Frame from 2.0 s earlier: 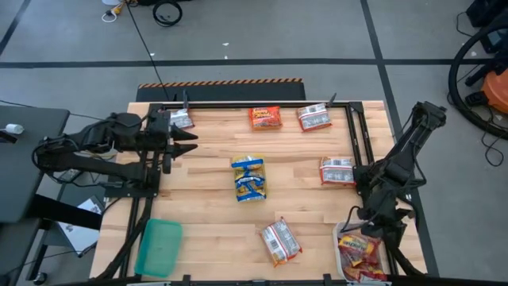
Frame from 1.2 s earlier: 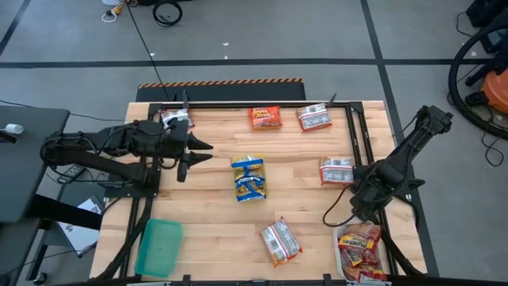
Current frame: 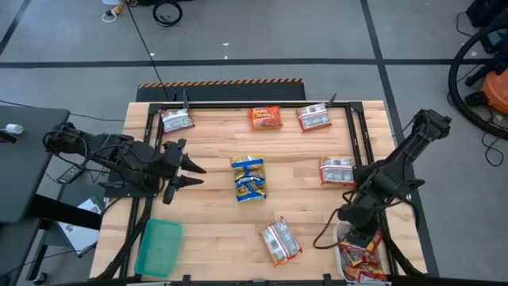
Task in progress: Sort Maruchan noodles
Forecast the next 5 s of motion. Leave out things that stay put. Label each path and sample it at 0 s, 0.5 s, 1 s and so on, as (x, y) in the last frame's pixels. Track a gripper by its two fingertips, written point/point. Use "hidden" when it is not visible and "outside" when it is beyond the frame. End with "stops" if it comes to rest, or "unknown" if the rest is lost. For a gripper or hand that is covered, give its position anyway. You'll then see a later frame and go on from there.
dark red noodle packet: (177, 121) (177, 121) (177, 121) (177, 121) (177, 121) (177, 121) (177, 121) (178, 122) (180, 124) (190, 136) (189, 137)
red and yellow noodle packet: (360, 245) (359, 245) (358, 246) (359, 244) (360, 240) (364, 239) (361, 238) (356, 236) stops
robot's left gripper: (207, 173)/(205, 182) (213, 161)/(212, 170) (222, 137)/(223, 145) (211, 134)/(214, 141) (184, 129)/(188, 135) (180, 120)/(184, 126) (177, 121)/(182, 129) (175, 119)/(184, 126) (190, 132)/(198, 135) (200, 134)/(209, 136) (198, 135)/(204, 137)
robot's right gripper: (365, 248)/(368, 244) (378, 248)/(373, 240) (372, 250)/(371, 247) (367, 252)/(367, 252) (359, 236)/(359, 236) (372, 239)/(372, 239) (355, 245)/(356, 243) (329, 223)/(335, 217) (323, 219)/(327, 213) (327, 211)/(329, 203) (332, 210)/(334, 202)

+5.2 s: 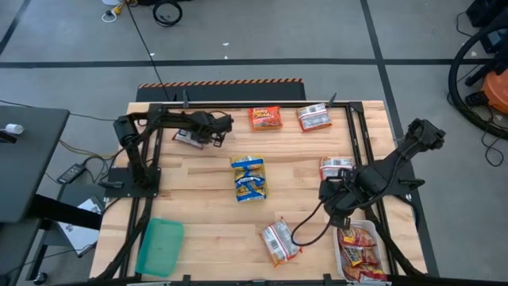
dark red noodle packet: (189, 137) (228, 141) (259, 154) (269, 170) (295, 183) (328, 207) (346, 225) (348, 228) (349, 232) (354, 236) (356, 234)
robot's left gripper: (200, 137)/(201, 138) (224, 139)/(224, 139) (259, 155)/(260, 155) (265, 168)/(265, 168) (262, 154)/(262, 163) (246, 129)/(247, 142) (248, 129)/(249, 142) (247, 132)/(248, 145) (245, 141)/(246, 154) stops
robot's right gripper: (333, 207)/(334, 198) (306, 174)/(306, 164) (267, 165)/(267, 146) (265, 175)/(263, 161) (269, 172)/(268, 168) (331, 214)/(331, 211) (342, 221)/(343, 218) (359, 234)/(360, 226) (357, 230)/(357, 228) (353, 224)/(353, 224) (371, 245)/(369, 237)

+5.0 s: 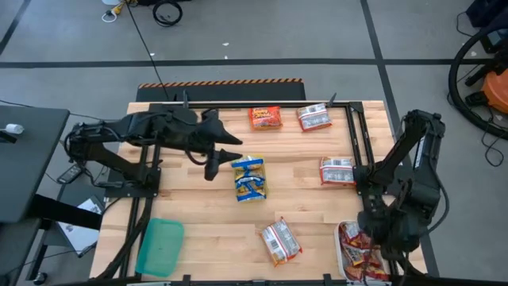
robot's left gripper: (242, 143)/(243, 156) (242, 161)/(242, 173) (231, 170)/(230, 183) (222, 170)/(221, 183) (222, 172)/(220, 184) (222, 171)/(221, 184) (223, 171)/(222, 184) (220, 176)/(219, 189) (192, 202)/(191, 214) (221, 243)/(217, 256) (254, 254)/(249, 265)
robot's right gripper: (371, 245)/(369, 237) (367, 266)/(366, 258) (366, 259)/(366, 257) (364, 268)/(363, 265) (368, 265)/(367, 256) (362, 261)/(361, 253) (364, 247)/(364, 246) (369, 248)/(368, 244) (309, 237)/(305, 226) (300, 241)/(296, 229) (301, 236)/(300, 225)

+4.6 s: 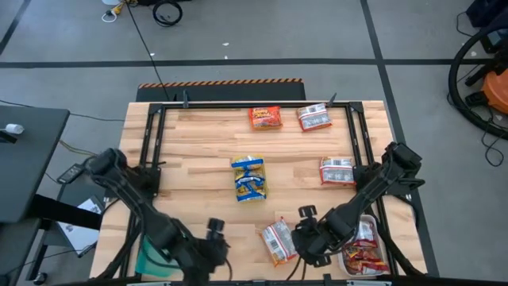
orange and white noodle packet: (280, 242) (280, 242) (270, 248) (260, 240) (249, 229) (246, 226) (240, 228) (230, 231) (232, 230) (231, 232) (188, 252)
robot's left gripper: (231, 247)/(227, 260) (259, 251)/(254, 263) (266, 253)/(259, 264) (243, 226)/(238, 235) (237, 236)/(235, 251) (249, 237)/(249, 252) (226, 234)/(225, 249) (218, 234)/(213, 245) (219, 234)/(213, 244) (217, 239)/(216, 240) (173, 252)/(173, 252)
robot's right gripper: (305, 243)/(302, 231) (298, 236)/(297, 225) (277, 224)/(279, 214) (290, 236)/(293, 227) (293, 238)/(297, 229) (294, 229)/(299, 220) (295, 227)/(299, 218) (296, 229)/(301, 220) (293, 224)/(298, 215) stops

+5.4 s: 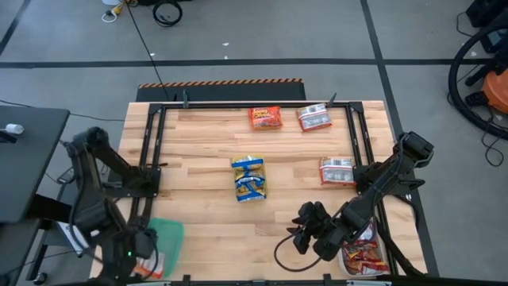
orange and white noodle packet: (148, 261) (158, 259) (157, 262) (157, 265) (158, 263) (159, 262) (159, 261) (160, 255) stops
robot's left gripper: (134, 261)/(134, 261) (137, 264)/(137, 264) (138, 268)/(138, 268) (141, 275)/(141, 276) (141, 271)/(139, 275) (148, 277)/outside (150, 273)/(147, 284) (147, 272)/(144, 282) (148, 266)/(150, 274) (150, 268)/(155, 275) (148, 264)/(154, 269)
robot's right gripper: (287, 228)/(292, 221) (287, 229)/(292, 222) (288, 232)/(293, 225) (287, 233)/(292, 226) (282, 225)/(286, 215) (281, 214)/(284, 203) (288, 217)/(291, 206) (291, 220)/(295, 210) stops

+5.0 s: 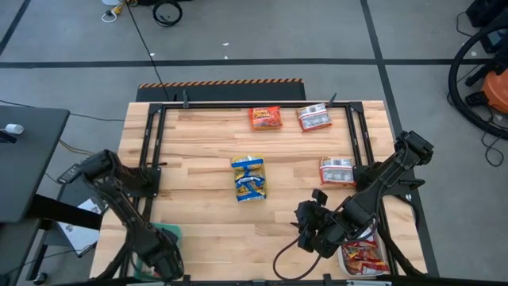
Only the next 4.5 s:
orange and white noodle packet: (160, 257) (159, 260) (154, 264) (143, 273) (152, 276) (149, 276) (149, 278) (151, 279) (153, 278) (156, 276)
robot's left gripper: (148, 264)/(154, 269) (161, 268)/(162, 268) (147, 273)/(148, 273) (140, 281)/(140, 281) (144, 279)/(144, 279) (138, 279)/(138, 279) outside outside outside (155, 267)/(159, 271)
robot's right gripper: (292, 223)/(295, 212) (292, 223)/(295, 212) (296, 230)/(297, 218) (294, 234)/(295, 222) (299, 244)/(300, 232) (306, 254)/(307, 242) stops

